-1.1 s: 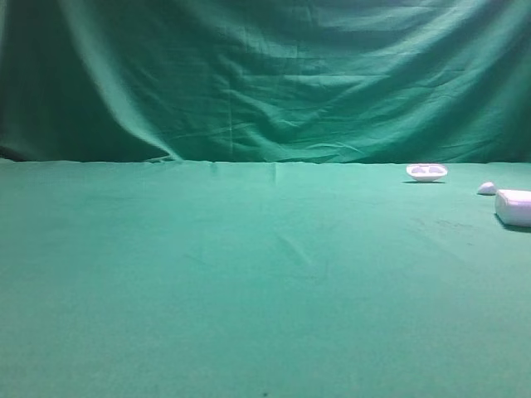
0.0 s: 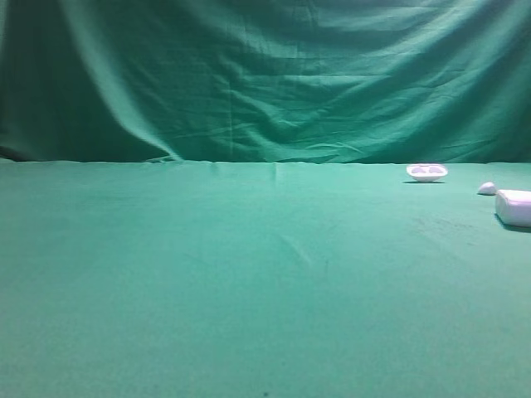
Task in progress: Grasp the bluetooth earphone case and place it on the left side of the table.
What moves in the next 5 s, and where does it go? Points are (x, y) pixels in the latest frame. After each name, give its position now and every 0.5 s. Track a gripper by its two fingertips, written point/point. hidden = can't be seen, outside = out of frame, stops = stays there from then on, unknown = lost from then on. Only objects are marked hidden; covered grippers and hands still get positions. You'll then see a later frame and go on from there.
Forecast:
white earphone case: (520, 208) (520, 208) (520, 208) (520, 208) (520, 208) (520, 208) (520, 208) (520, 208) (480, 173) (307, 32) (130, 122)
black robot gripper: outside outside outside outside outside (479, 190)/(529, 192) (475, 209)/(529, 212) (481, 216)/(529, 219) (450, 181)/(492, 182) (280, 34)/(330, 33) (102, 126)/(157, 125)

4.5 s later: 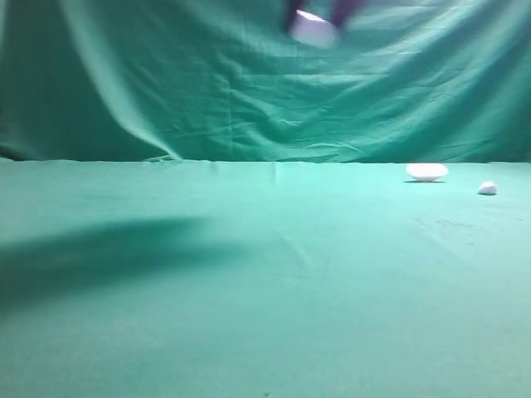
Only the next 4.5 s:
white earphone case: (314, 28) (137, 118) (30, 188) (30, 197) stops
black robot gripper: (287, 31)/(337, 29) (109, 122)/(164, 121) (1, 178)/(70, 181) outside outside outside outside outside outside outside

